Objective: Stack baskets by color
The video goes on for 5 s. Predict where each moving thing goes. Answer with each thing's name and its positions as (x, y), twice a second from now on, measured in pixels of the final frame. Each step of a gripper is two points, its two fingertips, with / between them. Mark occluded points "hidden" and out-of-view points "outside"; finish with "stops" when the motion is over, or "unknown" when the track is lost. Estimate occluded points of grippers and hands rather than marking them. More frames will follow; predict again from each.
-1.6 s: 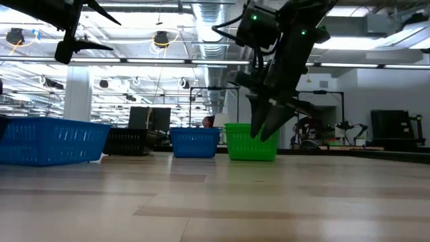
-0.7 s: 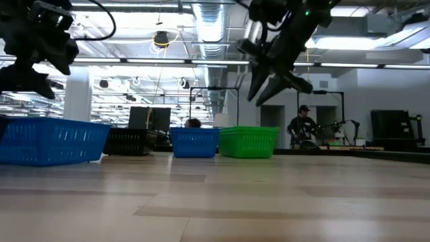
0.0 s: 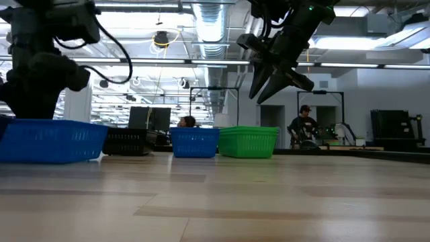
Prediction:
blue plastic basket: (48, 141) (91, 142) (133, 143) (142, 143) (142, 143) (142, 143) (144, 125) (191, 87) (195, 109) (199, 115) (200, 122)
robot's left gripper: (33, 133)/(45, 126) (71, 136)/(85, 133) (166, 135)/(168, 124) (178, 93)/(168, 85) (134, 46)/(137, 42) (114, 25)/(121, 11) (107, 28)/(114, 16) (104, 29)/(115, 19) stops
robot's right gripper: (249, 98)/(257, 103) (249, 98)/(257, 103) (253, 99)/(260, 104) (231, 84)/(237, 91) (175, 95)/(185, 104) (170, 137)/(179, 140) (178, 116)/(178, 116) (204, 89)/(204, 89) (212, 114)/(213, 115) (215, 118)/(216, 119) (216, 119)/(219, 121)

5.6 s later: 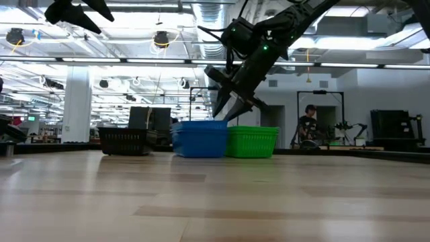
black plastic basket: hidden hidden hidden hidden hidden hidden (134, 79) (145, 52) (163, 44) (173, 44) (174, 44)
robot's left gripper: (101, 33)/(112, 23) (70, 50)/(77, 31) (13, 90)/(9, 69) outside outside (22, 139)/(22, 139) (112, 99)/(112, 98) (126, 72)/(126, 72) (146, 64)/(146, 64) (156, 64)/(156, 64) (157, 63)/(157, 63)
robot's right gripper: (212, 117)/(222, 123) (206, 101)/(216, 107) (213, 107)/(223, 113) (215, 109)/(225, 115) (216, 109)/(225, 115) (222, 85)/(230, 93) (216, 73)/(224, 82) (196, 41)/(204, 51) stops

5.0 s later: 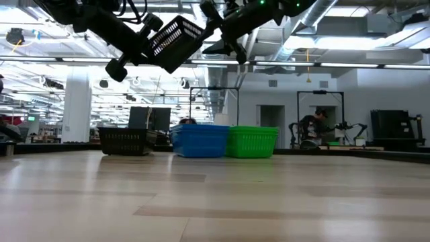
black plastic basket: (174, 44) (174, 44) (174, 43) (175, 42) (178, 40) (184, 43) (191, 50) (191, 62) (140, 72) (131, 89) (138, 98)
robot's left gripper: (157, 63)/(157, 63) (157, 63)/(157, 63) (155, 62)/(155, 62) (158, 61)/(158, 61) (163, 58)/(163, 58) (169, 58)/(169, 57) (168, 72)/(180, 57) (155, 31)/(158, 6) outside (107, 2)/outside (107, 4)/outside
robot's right gripper: (193, 43)/(201, 53) (194, 45)/(202, 54) (193, 46)/(202, 54) (193, 37)/(201, 46) (199, 39)/(206, 48) (205, 47)/(205, 47) (208, 52)/(208, 52) (210, 66)/(210, 66) (161, 77)/(161, 77) (153, 97)/(153, 97) (158, 100)/(158, 100)

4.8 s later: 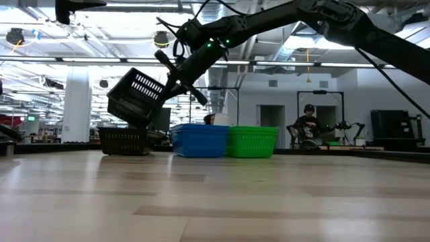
black plastic basket: (137, 97) (138, 99) (132, 121) (130, 130) (129, 130) (128, 130) (127, 133) (126, 137) stops
robot's left gripper: (107, 4)/outside (107, 4)/outside (107, 4)/outside (107, 6)/outside (105, 13)/outside (105, 14)/outside (104, 16)/outside (104, 17)/outside (103, 17)/outside (108, 4)/outside (108, 2)/outside
robot's right gripper: (158, 100)/(158, 101) (156, 99)/(159, 101) (153, 96)/(160, 103) (151, 92)/(162, 103) (154, 94)/(164, 103) (149, 107)/(159, 116) (148, 103)/(156, 109) (149, 100)/(156, 106) (185, 7)/(189, 15) outside outside

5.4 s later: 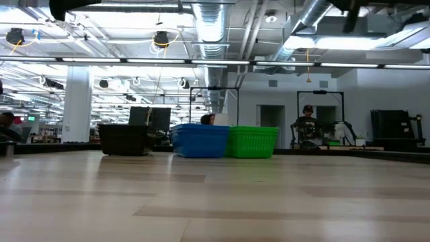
robot's left gripper: (102, 1)/outside (98, 1)/outside (105, 48)/(107, 30) (121, 79)/(121, 62) (119, 70)/(114, 51) (119, 68)/(113, 51) (118, 67)/(110, 49) stops
robot's right gripper: outside outside outside/(348, 1) (344, 21)/(340, 31) (333, 52)/(333, 59) (332, 65)/(332, 71) stops

